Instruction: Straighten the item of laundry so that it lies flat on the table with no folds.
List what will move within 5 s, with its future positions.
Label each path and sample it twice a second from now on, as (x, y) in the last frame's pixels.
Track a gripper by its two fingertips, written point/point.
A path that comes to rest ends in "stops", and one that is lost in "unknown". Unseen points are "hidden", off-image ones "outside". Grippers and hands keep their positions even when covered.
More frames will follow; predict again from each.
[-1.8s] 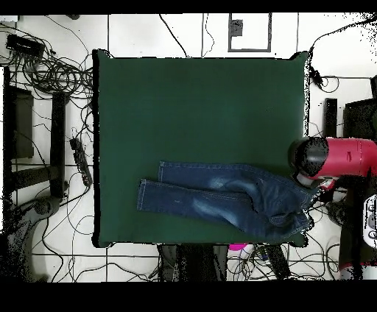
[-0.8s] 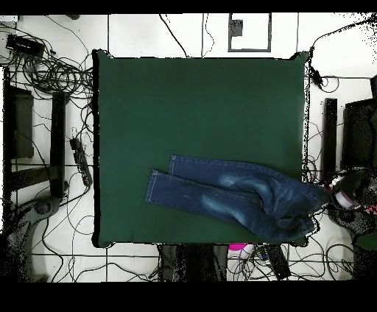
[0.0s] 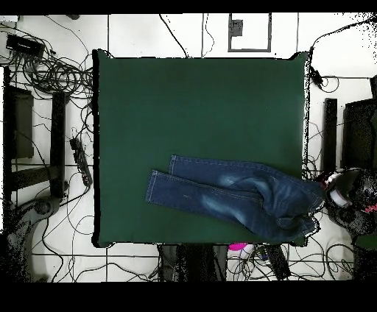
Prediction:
robot gripper: (320, 187)/(323, 184) (316, 184)/(318, 181) (310, 180)/(312, 178) (305, 176)/(308, 174) (302, 172)/(306, 168) (293, 173)/(302, 163) (269, 172)/(277, 162) (248, 172)/(256, 161) (234, 175)/(240, 164) (221, 183)/(225, 170) (213, 192)/(211, 179)

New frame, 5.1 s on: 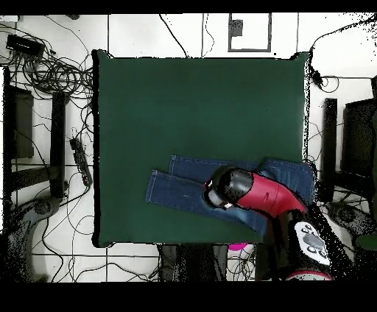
robot gripper: (212, 194)/(209, 181) (214, 197)/(208, 185) (211, 200)/(204, 188) (198, 199)/(191, 187) (190, 196)/(183, 186) (187, 195)/(179, 184) (187, 192)/(180, 181) (186, 193)/(179, 181) (180, 195)/(173, 183) (174, 197)/(167, 185) (165, 200)/(158, 189)

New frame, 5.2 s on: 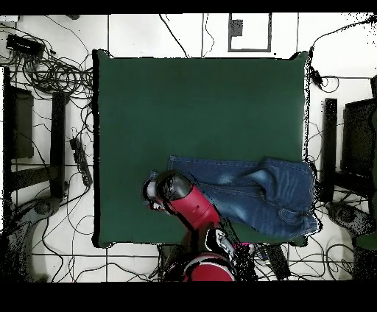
blue jeans: (242, 194) (242, 194) (242, 194) (242, 194) (242, 194) (240, 194) (238, 194) (235, 194) (229, 195) (219, 198) (216, 199)
robot gripper: (161, 201)/(154, 190) (156, 204)/(148, 194) (157, 208)/(148, 198) (156, 207)/(150, 201) (155, 205)/(152, 203) (150, 206)/(148, 203) (144, 206)/(142, 204) (139, 205)/(138, 203) (131, 208)/(129, 206) (119, 215)/(116, 213) (114, 218)/(111, 216)

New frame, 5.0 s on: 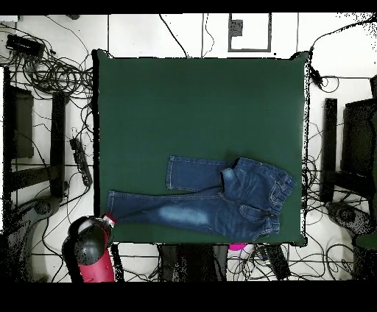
blue jeans: (216, 199) (216, 199) (216, 199) (218, 199) (220, 199) (223, 197) (224, 197) (223, 197) (221, 196) stops
robot gripper: (114, 218)/(111, 216) (114, 218)/(111, 216) (118, 218)/(116, 216) (130, 218)/(127, 216) (147, 216)/(145, 214) (169, 213)/(166, 210) (174, 211)/(172, 209) (173, 212)/(166, 207) (164, 211)/(154, 203) (149, 206)/(139, 199) (135, 201)/(124, 193)

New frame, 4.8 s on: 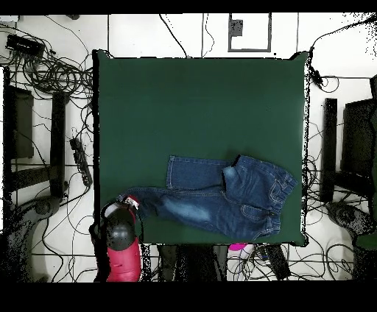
robot gripper: (141, 204)/(131, 196) (128, 198)/(117, 190) (122, 194)/(111, 187) (140, 192)/(130, 184) (170, 192)/(161, 183) (182, 196)/(172, 186) (183, 196)/(174, 187) (185, 194)/(175, 186) (189, 190)/(177, 185) (193, 185)/(180, 188) (195, 185)/(188, 194)

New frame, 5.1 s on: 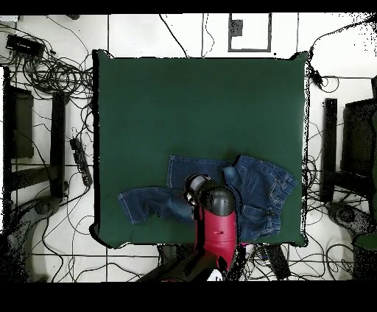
robot gripper: (196, 184)/(190, 195) (192, 171)/(190, 184) (185, 157)/(186, 170) (180, 149)/(183, 162) (179, 148)/(182, 161) (181, 149)/(185, 161) (180, 151)/(184, 164) (170, 164)/(174, 172) (164, 171)/(167, 175) stops

